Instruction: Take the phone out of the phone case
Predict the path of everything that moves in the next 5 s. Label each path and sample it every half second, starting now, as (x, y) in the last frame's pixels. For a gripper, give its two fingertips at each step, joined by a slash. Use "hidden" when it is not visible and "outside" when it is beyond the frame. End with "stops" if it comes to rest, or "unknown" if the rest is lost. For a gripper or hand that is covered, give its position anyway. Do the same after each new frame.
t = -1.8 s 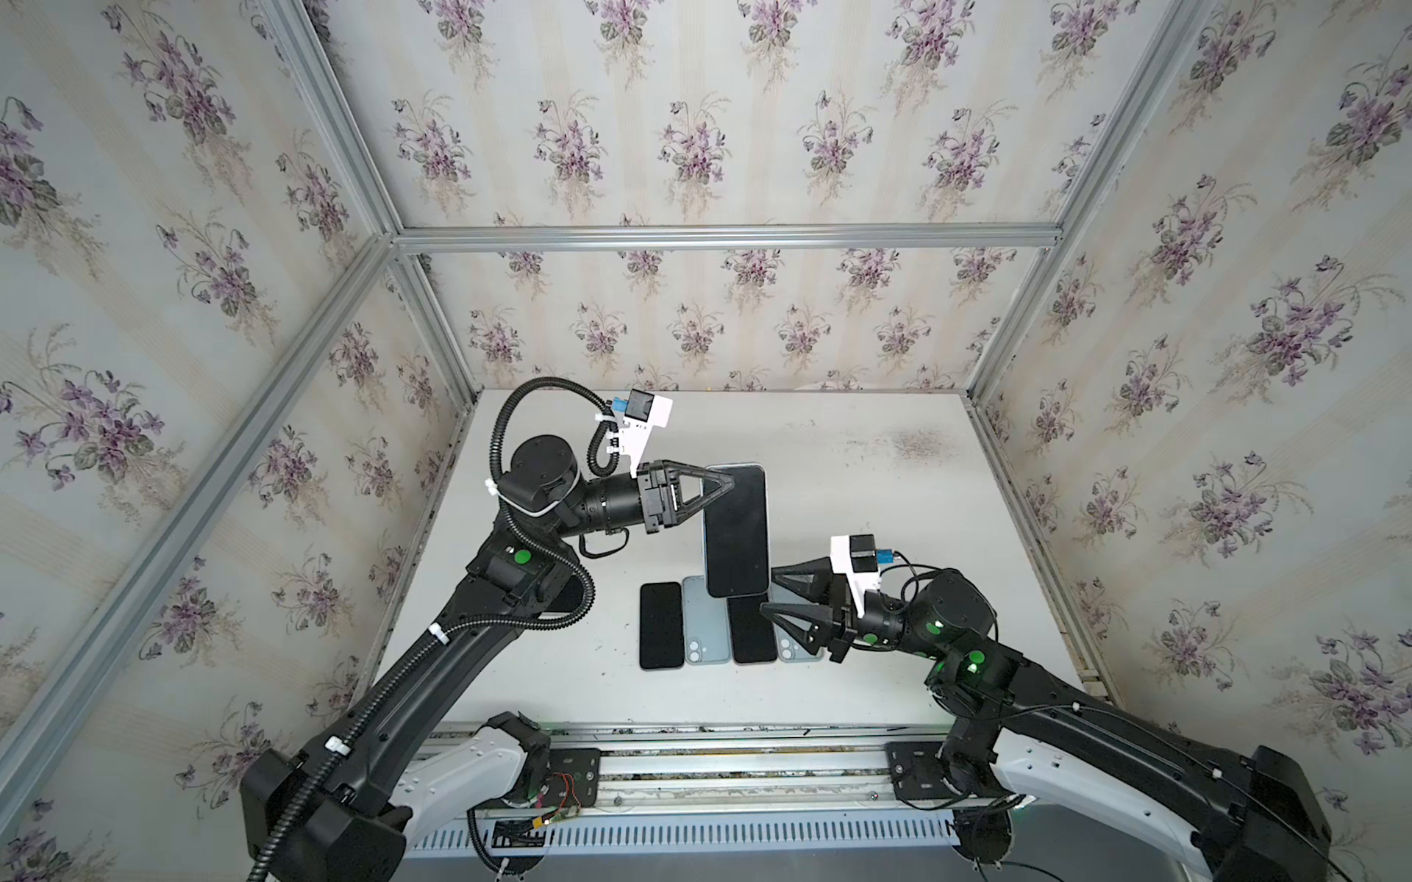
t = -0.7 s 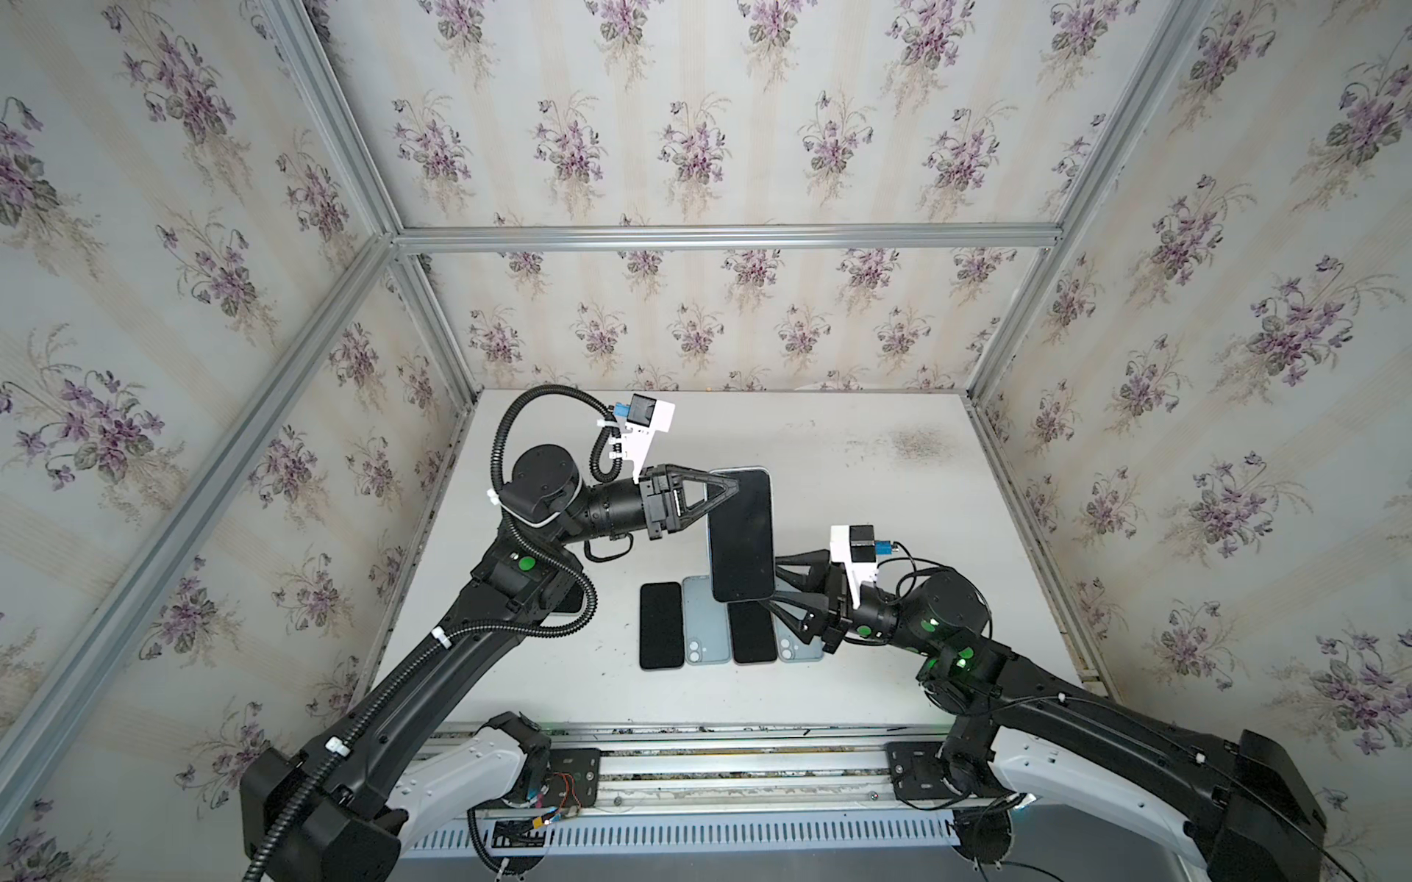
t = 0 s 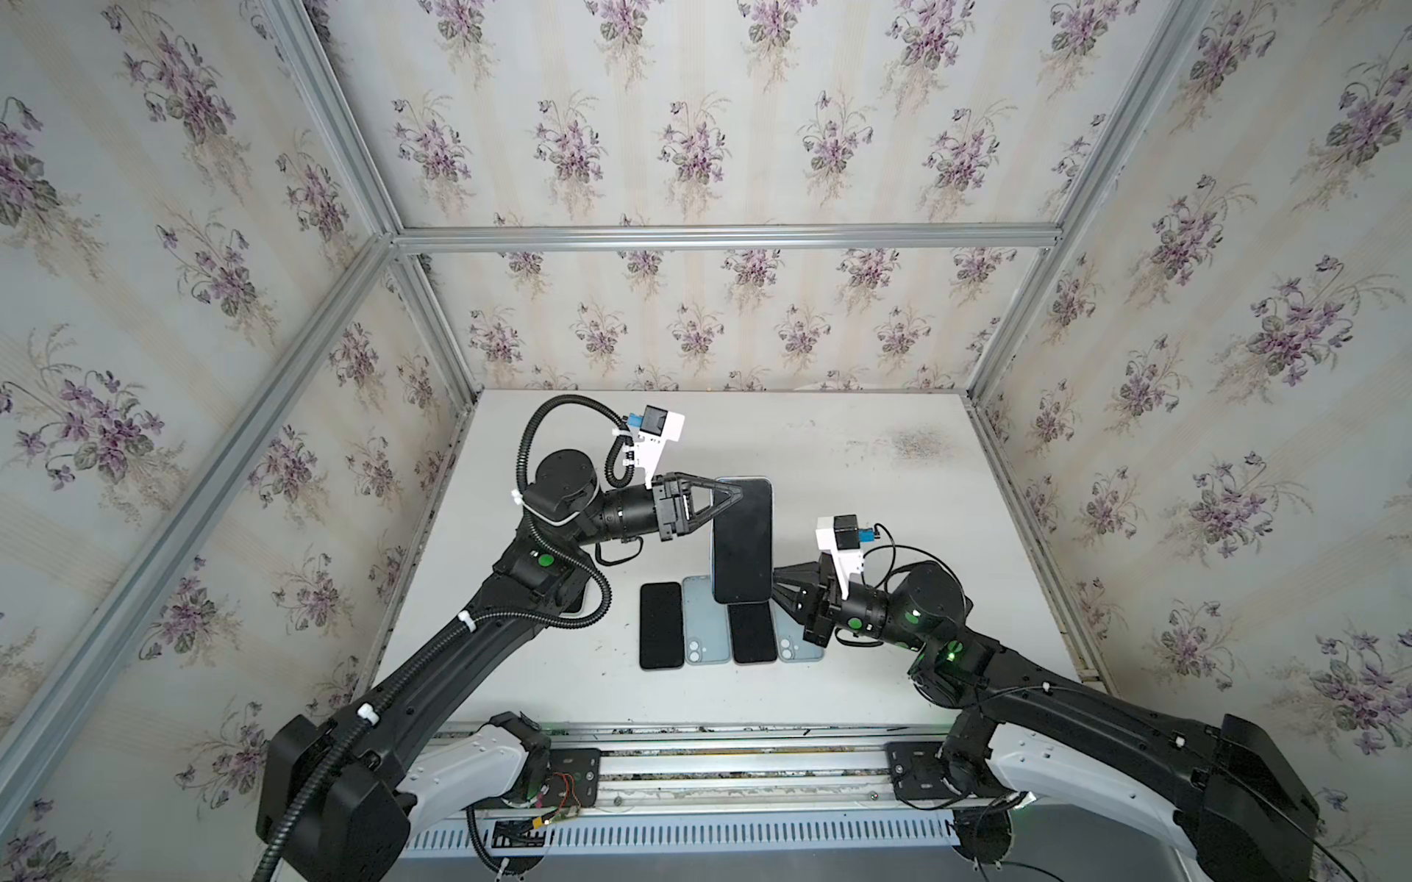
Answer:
black smartphone: (741, 540) (747, 548) (748, 548) (748, 547) (748, 548) (748, 552) (746, 561) (733, 561) (705, 552) (664, 550) (654, 554)
robot's left gripper: (741, 492)/(742, 493) (740, 514)/(750, 513) (722, 532)/(747, 524) (710, 536)/(755, 553) (718, 557)/(759, 606) (734, 556)/(761, 597) (738, 559)/(750, 578) (742, 566)/(745, 571) (702, 553)/(705, 557) (667, 551)/(670, 555) (660, 556)/(663, 560)

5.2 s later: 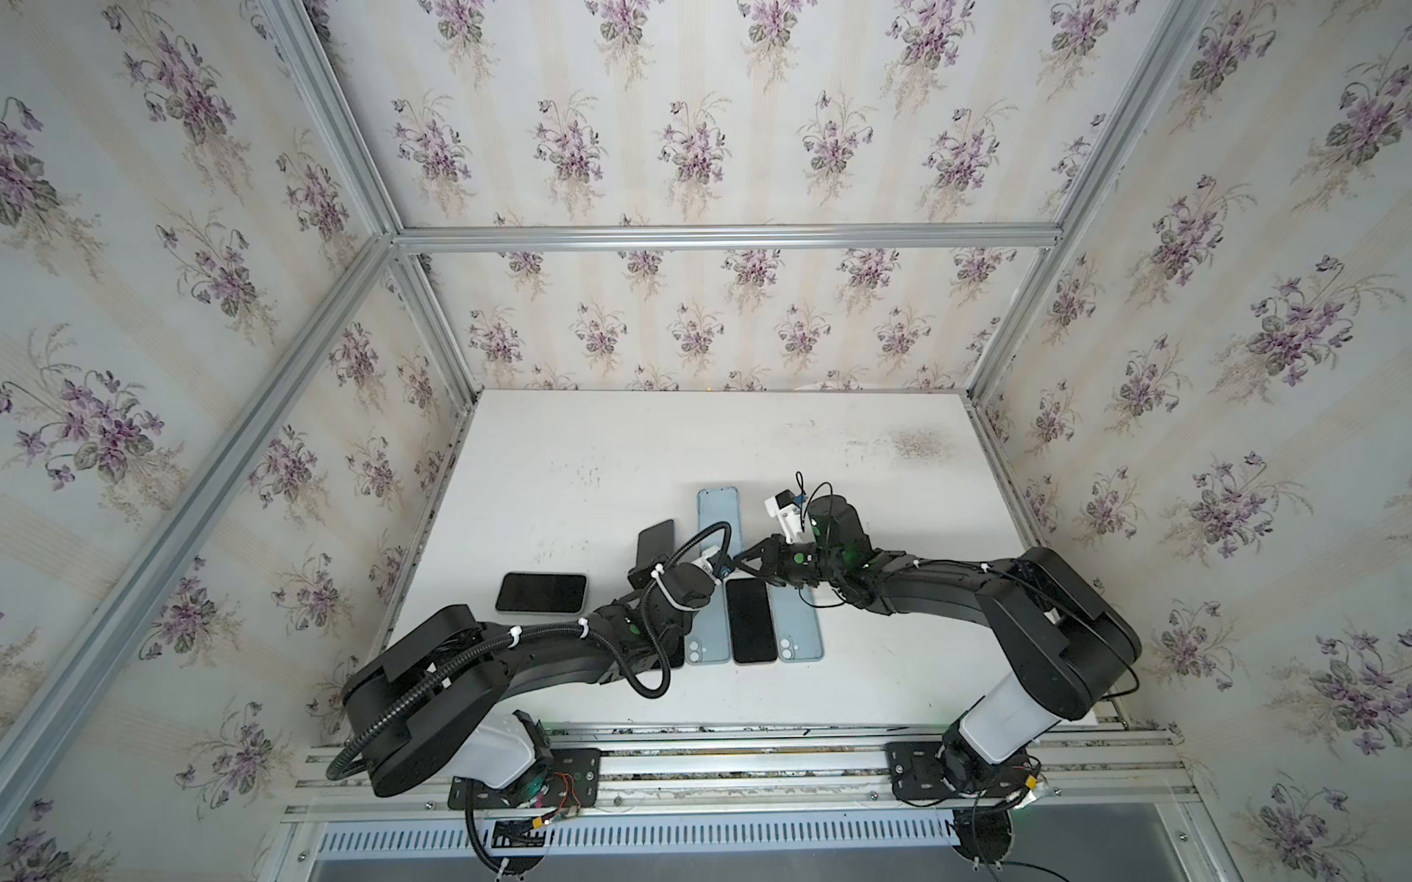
robot's left gripper: (665, 558)/(667, 562) (671, 560)/(674, 569) (666, 547)/(677, 578) (657, 537)/(678, 582) (652, 532)/(675, 576) (654, 530)/(683, 574) (641, 508)/(684, 546) (615, 513)/(675, 536) (606, 537)/(666, 555) stops
robot's right gripper: (735, 562)/(736, 562) (732, 564)/(734, 565) (731, 562)/(732, 563) (731, 563)/(732, 564) (731, 563)/(732, 564) (731, 563)/(733, 564) (732, 567)/(734, 568) (727, 562)/(729, 562) (720, 566)/(722, 566) (711, 566)/(717, 568) (703, 560)/(734, 568)

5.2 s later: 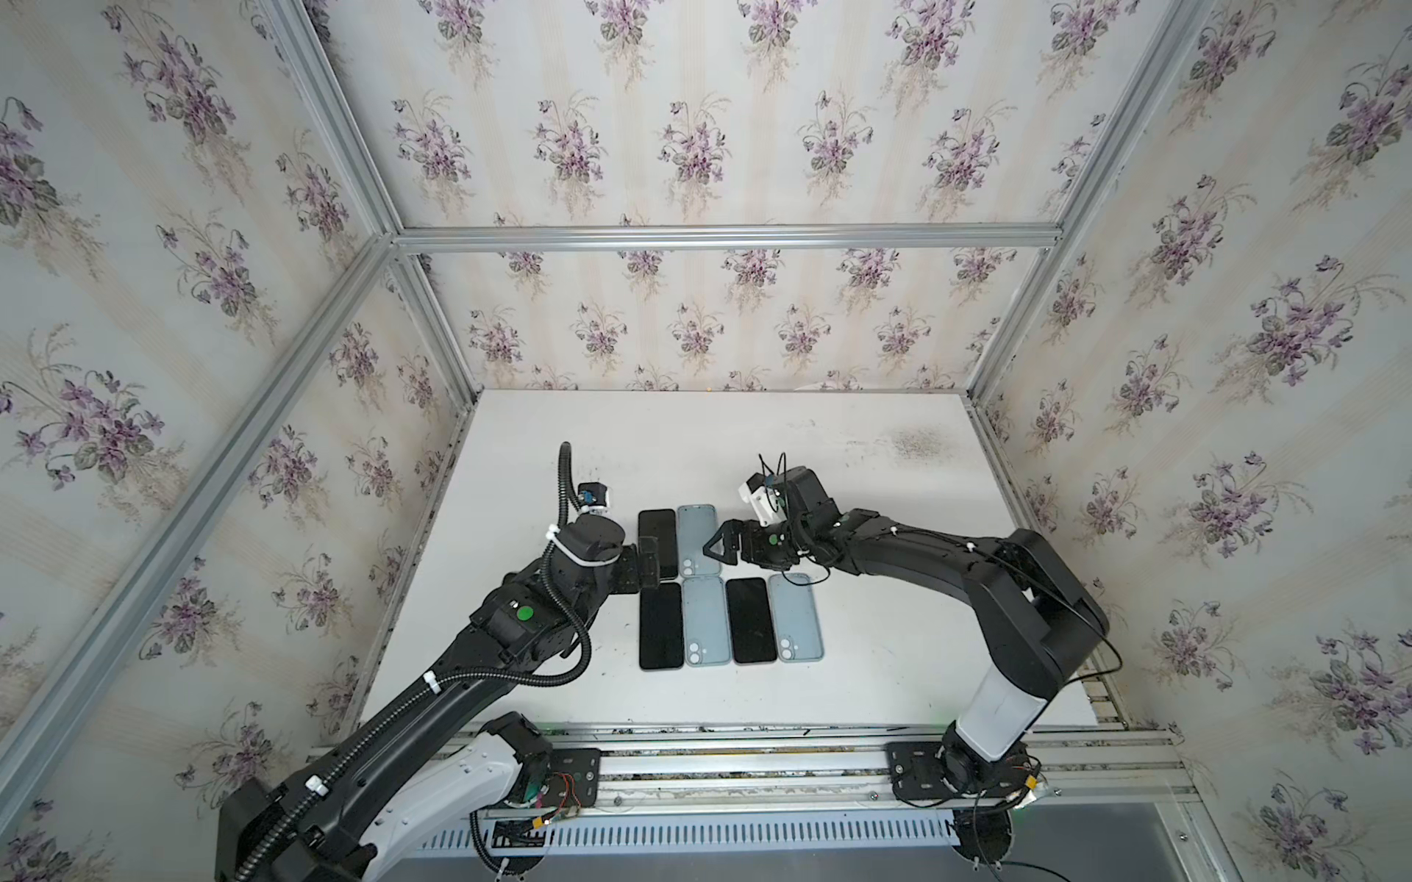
black smartphone in white case: (541, 591) (541, 591) (541, 591) (541, 591) (541, 591) (541, 591) (541, 591) (544, 591) (566, 583) (591, 570) (613, 558)
robot's left gripper: (595, 544)/(655, 543) (542, 589)/(589, 553) (536, 636)/(561, 578) (539, 620)/(556, 563) (539, 615)/(555, 561) (540, 617)/(557, 565) (543, 620)/(558, 573) (544, 621)/(557, 580) (564, 609)/(578, 568) (590, 591)/(606, 550) (607, 580)/(624, 539)
robot's right gripper: (705, 550)/(742, 556) (761, 552)/(802, 535) (769, 575)/(810, 557) (769, 589)/(808, 573) (766, 595)/(804, 581) (762, 596)/(799, 583) (762, 598)/(799, 585) (762, 598)/(800, 586) (745, 587)/(781, 581) (714, 573)/(746, 570) (666, 566)/(693, 567)

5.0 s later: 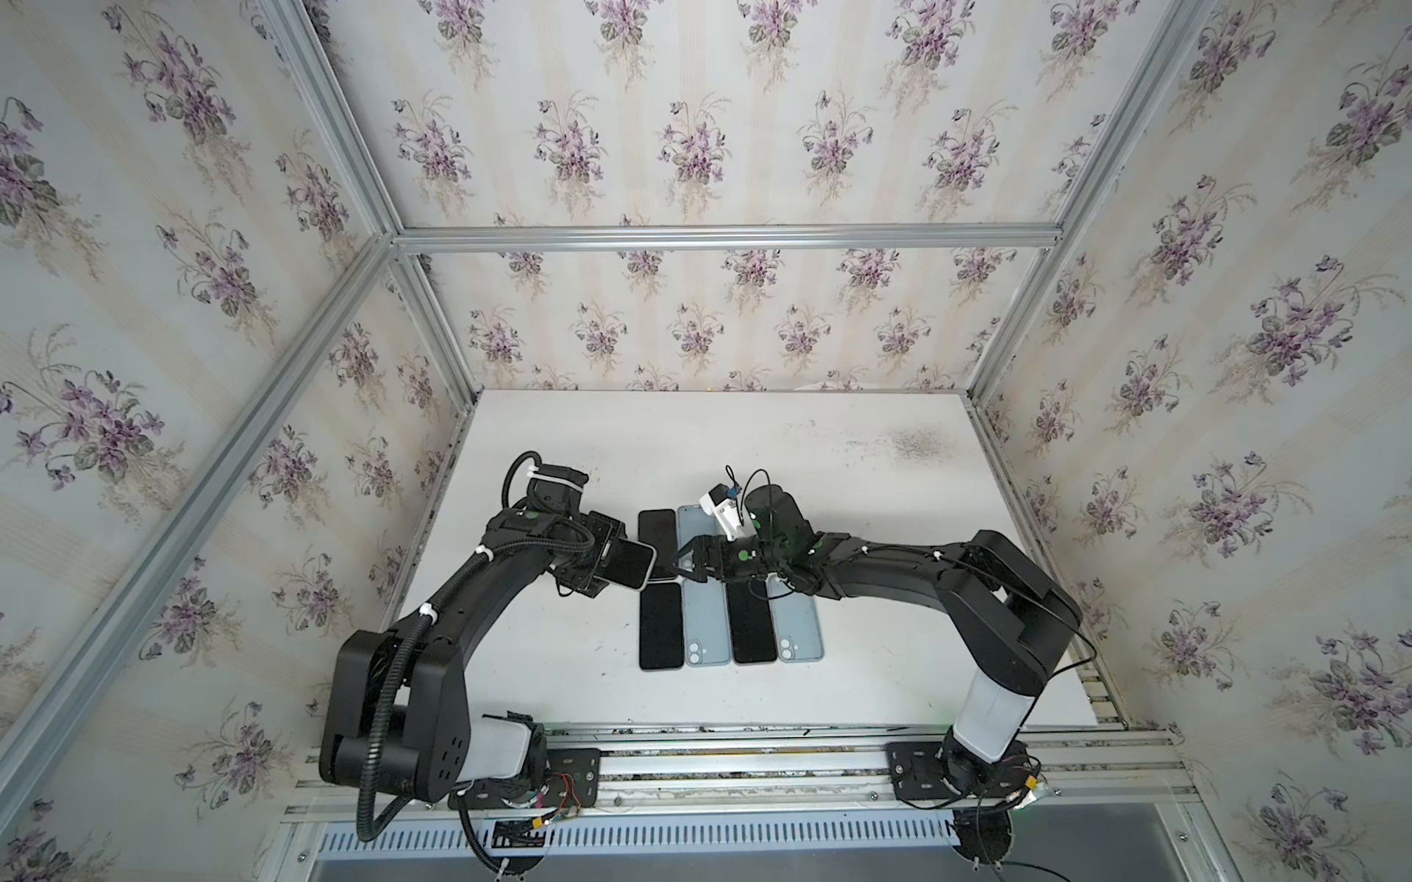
black smartphone in white case: (613, 558) (629, 553) (635, 551) (679, 544) (736, 548) (760, 558) (766, 562) (766, 561) (766, 558) (761, 549) (760, 510)
robot's left gripper: (607, 580)/(624, 539) (621, 576)/(638, 534) (633, 574)/(650, 532) (613, 531)/(640, 482) (651, 440)/(697, 452) (702, 494)/(721, 544) (718, 531)/(728, 577) (717, 550)/(724, 586) (723, 562)/(726, 577) (732, 558)/(733, 563) (736, 529)/(737, 533)
robot's right gripper: (666, 566)/(693, 567) (650, 569)/(667, 571) (655, 566)/(658, 566) (706, 542)/(709, 541) (766, 550)/(769, 545) (786, 552)/(785, 545) (788, 558)/(786, 551) (788, 557)/(786, 550) (783, 553)/(782, 546) (779, 546)/(776, 515) (790, 461)/(812, 419)

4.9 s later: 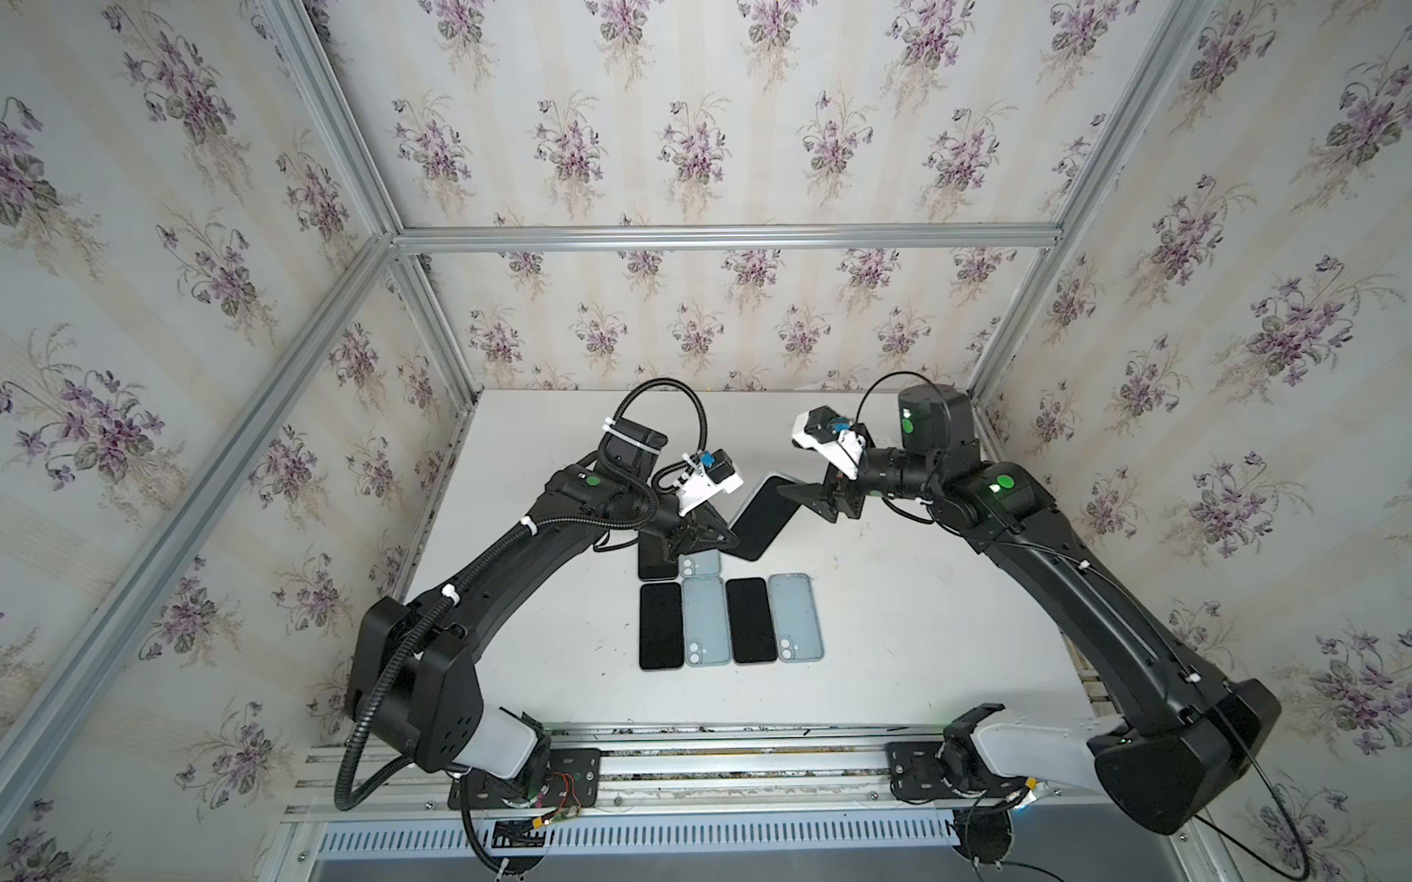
black smartphone in white case: (761, 518) (755, 478) (752, 461) (757, 459) (752, 490) (752, 510) (752, 516) (744, 494) (734, 466) (723, 438) (721, 432)
robot's left gripper: (735, 537)/(737, 542) (733, 507)/(735, 512) (735, 494)/(737, 498) (743, 493)/(745, 499) (726, 457)/(741, 505) (725, 451)/(732, 492) (732, 467)/(733, 486) (729, 463)/(730, 466) (678, 428)/(679, 425) stops
robot's right gripper: (781, 488)/(797, 443) (794, 459)/(803, 435) (776, 493)/(775, 470) (763, 493)/(762, 485) (767, 517)/(767, 512) (770, 535)/(769, 530) (770, 543)/(769, 538) (769, 534)/(770, 511) (783, 488)/(793, 480) (760, 484)/(761, 480) (758, 470)/(757, 469)

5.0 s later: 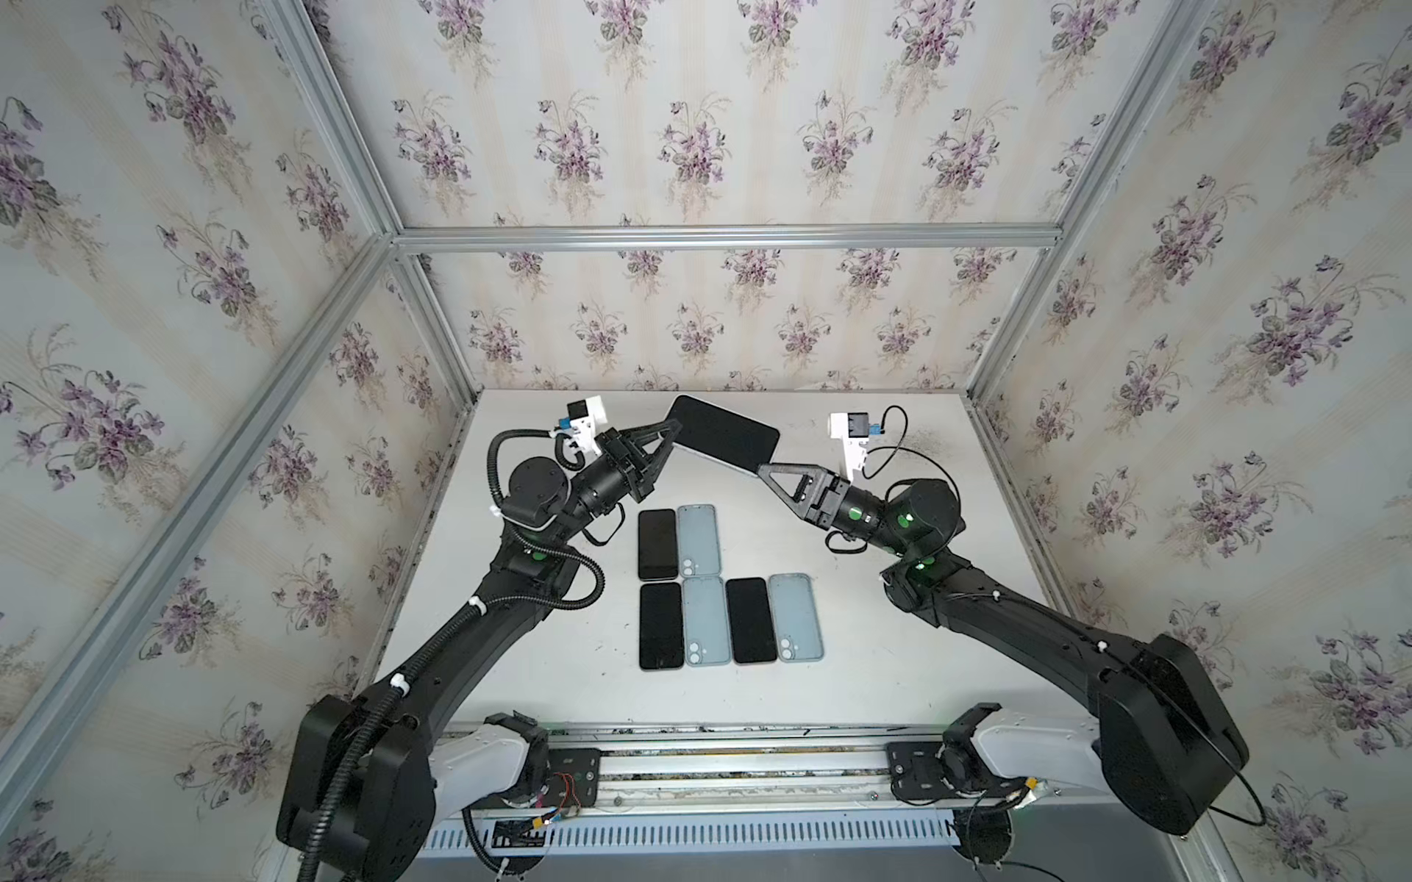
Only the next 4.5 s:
black smartphone in white case: (721, 432) (721, 432) (724, 439) (725, 440) (728, 446) (732, 458) (737, 470) (744, 471) (750, 469) (757, 467)
robot's left gripper: (679, 427)/(678, 424) (677, 425)/(677, 422) (682, 426)/(682, 423) (679, 422)/(679, 419) (697, 422)/(699, 423) (710, 433)/(712, 435) (713, 434)/(714, 436) (725, 432)/(725, 434) (750, 419)/(751, 420) (762, 420)/(763, 421)
robot's right gripper: (758, 470)/(757, 469) (748, 478)/(748, 477) (742, 496)/(743, 492) (788, 506)/(805, 489) (793, 498)/(794, 477) (778, 518)/(774, 500) (775, 517)/(773, 511) stops

